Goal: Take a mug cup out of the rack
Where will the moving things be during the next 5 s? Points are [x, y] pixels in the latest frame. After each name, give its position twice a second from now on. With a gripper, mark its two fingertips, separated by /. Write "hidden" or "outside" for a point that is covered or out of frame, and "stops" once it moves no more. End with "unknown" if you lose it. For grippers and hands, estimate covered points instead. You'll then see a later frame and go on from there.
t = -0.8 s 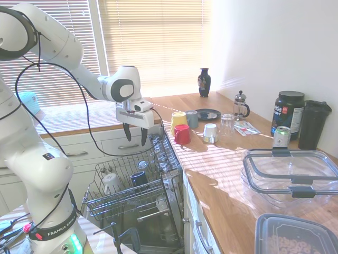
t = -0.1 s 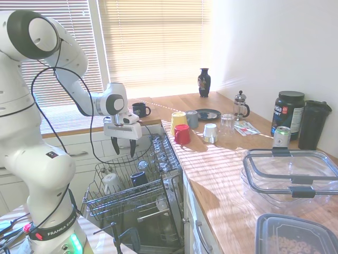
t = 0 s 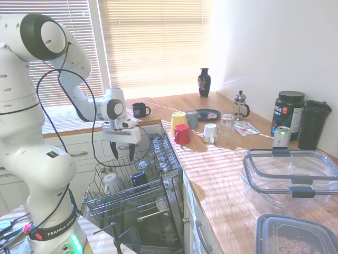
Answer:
dark blue mug: [139, 181] [139, 181] [139, 181] [139, 181] [139, 181] [139, 181] [139, 181] [140, 180] [140, 177] [136, 171] [130, 159]
gripper: [131, 160]/[118, 159] [136, 171]/[123, 173] [136, 174]/[123, 177] [140, 182]/[127, 185] [148, 184]/[135, 187] [146, 184]/[133, 187] [143, 187]/[134, 189] [141, 189]/[136, 190] [141, 187]/[140, 187] [134, 171]/[133, 171] [127, 163]/[126, 163]

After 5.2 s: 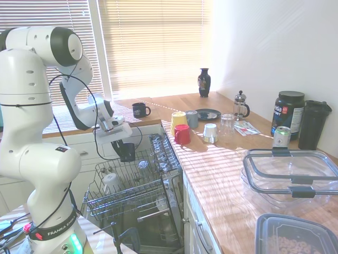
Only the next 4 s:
dark blue mug: [127, 152] [139, 142] [151, 132] [163, 125] [174, 130] [181, 134] [182, 135] [182, 136] [185, 136]
red mug: [182, 134] [182, 134] [182, 134] [183, 134] [186, 134] [190, 132] [194, 131] stops
gripper: [124, 155]/[123, 155] [128, 143]/[127, 143] [141, 137]/[141, 137] [158, 127]/[157, 127] [169, 132]/[169, 131] [177, 138]/[176, 137] [177, 141]/[176, 141] [178, 145]/[177, 144] [182, 141]/[179, 141]

